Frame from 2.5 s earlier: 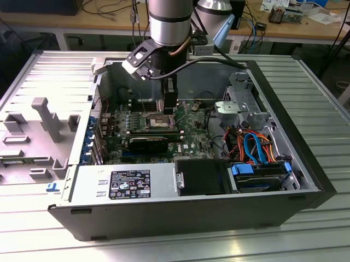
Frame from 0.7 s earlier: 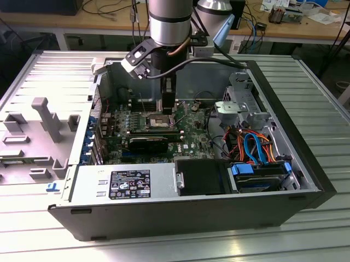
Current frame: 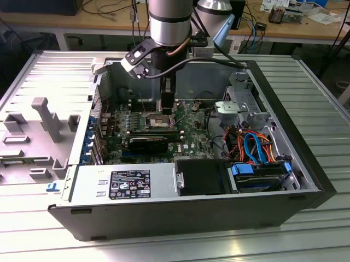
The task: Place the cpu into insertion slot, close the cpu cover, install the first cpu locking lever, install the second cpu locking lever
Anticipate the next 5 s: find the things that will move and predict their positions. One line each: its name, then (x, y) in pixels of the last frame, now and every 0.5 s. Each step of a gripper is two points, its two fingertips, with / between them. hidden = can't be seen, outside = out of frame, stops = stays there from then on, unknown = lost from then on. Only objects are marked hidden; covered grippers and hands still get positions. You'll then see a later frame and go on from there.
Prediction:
silver CPU chip: (165, 106) (165, 106) (165, 107) (165, 108) (164, 108) (164, 110) (162, 112) (161, 114) (160, 117) stops
gripper: (167, 113)/(167, 101) (167, 113)/(167, 101) (167, 113)/(167, 102) (167, 113)/(166, 102) (167, 115)/(166, 104) (166, 117)/(165, 106) (163, 119)/(162, 108) (162, 121)/(161, 110) (161, 124)/(160, 113) stops

